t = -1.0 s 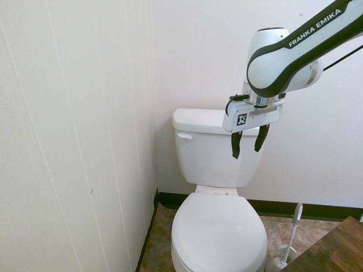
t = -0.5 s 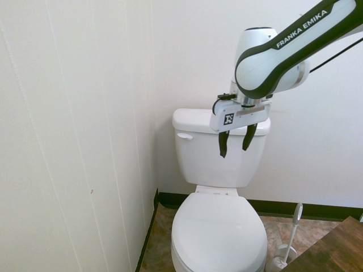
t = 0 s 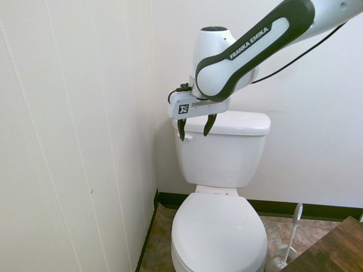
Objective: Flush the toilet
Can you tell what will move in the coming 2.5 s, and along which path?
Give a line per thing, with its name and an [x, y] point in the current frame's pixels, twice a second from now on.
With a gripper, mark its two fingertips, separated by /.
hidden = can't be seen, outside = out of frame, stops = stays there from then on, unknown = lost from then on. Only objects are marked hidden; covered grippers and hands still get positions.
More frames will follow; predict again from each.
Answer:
robot gripper: [183, 141]/[205, 135] [174, 133]/[196, 130] [173, 127]/[192, 126] [175, 125]/[188, 125] [179, 127]/[185, 127] [181, 130]/[183, 130]

